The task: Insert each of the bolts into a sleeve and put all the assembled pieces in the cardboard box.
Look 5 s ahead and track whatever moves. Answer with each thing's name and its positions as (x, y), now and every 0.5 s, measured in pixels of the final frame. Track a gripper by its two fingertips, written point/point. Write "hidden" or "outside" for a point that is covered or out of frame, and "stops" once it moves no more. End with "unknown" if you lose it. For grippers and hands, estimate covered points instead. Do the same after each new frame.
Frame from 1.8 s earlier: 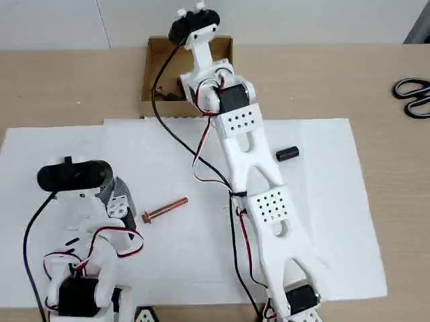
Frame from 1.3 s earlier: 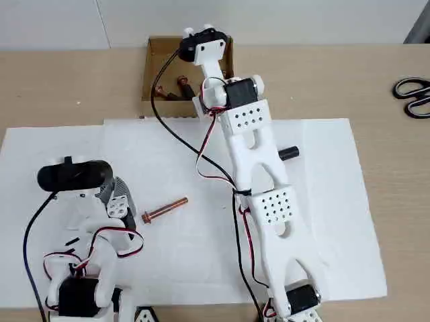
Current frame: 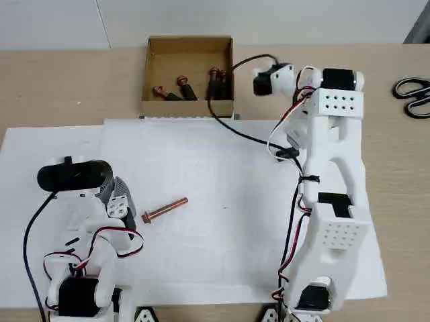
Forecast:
left gripper: (113, 177)/(118, 177) (113, 176)/(117, 176) (112, 176)/(117, 176) (112, 176)/(117, 176) (112, 176)/(117, 176) (112, 176)/(117, 176) (107, 174)/(112, 173) (90, 165)/(95, 165) (87, 166)/(92, 166) (77, 152)/(83, 150) (71, 163)/(79, 158)
right gripper: (292, 146)/(299, 127) (290, 153)/(296, 133) (289, 161)/(294, 139) (284, 161)/(286, 143) (282, 160)/(284, 146) (279, 158)/(281, 147) (277, 150)/(281, 141) (286, 144)/(293, 136) (319, 150)/(326, 143) (334, 160)/(341, 152) (333, 165)/(341, 158)

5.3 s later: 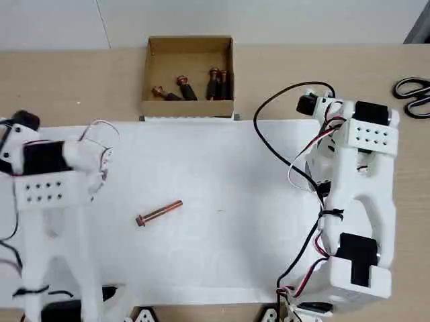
left gripper: (71, 180)/(83, 172) (121, 206)/(143, 189) (135, 213)/(162, 191) (135, 224)/(162, 205) (139, 226)/(165, 207) (138, 222)/(162, 205) (140, 218)/(163, 202) (145, 215)/(171, 199) (152, 218)/(179, 205) (148, 214)/(172, 209) (138, 193)/(156, 201)
right gripper: (333, 165)/(341, 158) (333, 165)/(341, 158) (333, 165)/(341, 158) (330, 170)/(339, 164) (329, 174)/(339, 169) stops

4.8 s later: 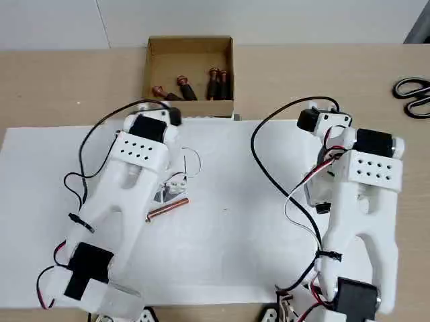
copper bolt: (165, 210) (165, 210) (165, 210) (165, 209) (164, 206) (164, 187) (154, 173) (144, 170) (147, 169) (155, 168) (155, 168)
left gripper: (145, 203)/(167, 203) (137, 190)/(150, 206) (141, 197)/(149, 217) (145, 203)/(150, 220) (150, 205)/(153, 216) (153, 189)/(156, 198) (146, 180)/(153, 184) (144, 182)/(153, 178) (142, 182)/(155, 166) (138, 179)/(157, 152) (122, 174)/(157, 171)

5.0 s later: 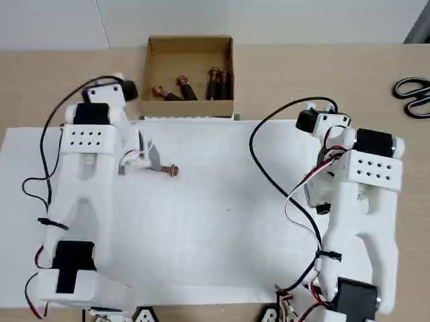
copper bolt: (155, 168) (155, 168) (155, 168) (155, 168) (155, 168) (155, 168) (151, 177) (145, 185) (142, 189) stops
left gripper: (122, 174)/(157, 171) (107, 172)/(119, 176) (126, 155)/(137, 167) (135, 156)/(143, 169) (144, 156)/(148, 171) (153, 157)/(154, 172) (161, 164)/(161, 180) (164, 165)/(164, 180) (153, 171)/(152, 187) (143, 178)/(142, 196) (143, 179)/(142, 197)

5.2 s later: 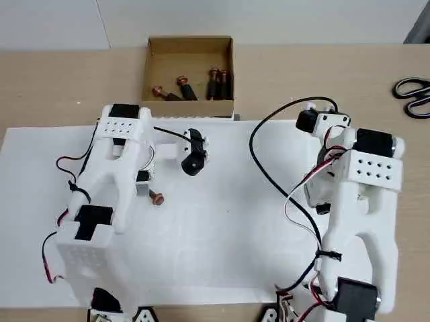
copper bolt: (143, 188) (147, 188) (150, 191) (153, 192) (154, 194) (157, 191) (157, 167) (150, 136) (129, 128) (103, 138) (101, 154)
black sleeve: hidden hidden hidden hidden hidden hidden hidden hidden (331, 187) (326, 190) (320, 197)
left gripper: (144, 179)/(142, 197) (150, 182)/(148, 197) (155, 183)/(154, 199) (159, 185)/(157, 200) (160, 188)/(159, 203) (166, 186)/(166, 196) (168, 165)/(167, 174) (158, 136)/(162, 143) (131, 120)/(139, 125) (99, 125)/(112, 128) (91, 148)/(105, 148)
right gripper: (329, 174)/(339, 169) (329, 174)/(339, 169) (329, 174)/(339, 169) (329, 174)/(339, 169) (329, 174)/(339, 169) (329, 174)/(339, 169) (329, 174)/(339, 169) (328, 175)/(338, 170) (326, 184)/(337, 180) (320, 189)/(332, 187) (314, 190)/(327, 188)

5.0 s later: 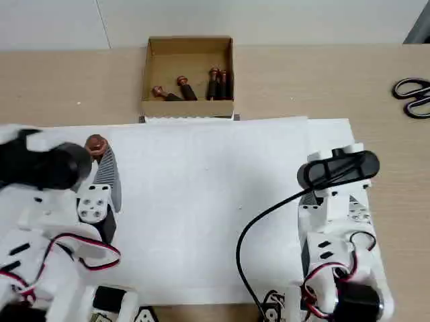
copper bolt: (101, 154) (116, 170) (123, 164) (146, 169) (168, 175) (183, 181) (187, 189) (191, 197) (194, 202) (197, 204) (199, 208)
black sleeve: (320, 197) hidden hidden hidden hidden (201, 208) stops
left gripper: (91, 148)/(105, 148) (103, 165)/(119, 163) (108, 157)/(121, 153) (131, 162)/(144, 158) (153, 167)/(167, 164) (169, 173)/(183, 170) (174, 181)/(188, 179) (179, 189)/(193, 187) (184, 194)/(197, 194) (188, 195)/(200, 198) (186, 192)/(202, 204)
right gripper: (314, 190)/(327, 188) (290, 195)/(303, 191) (246, 193)/(258, 188) (226, 200)/(238, 193) (207, 207)/(218, 199) (195, 211)/(205, 202) stops

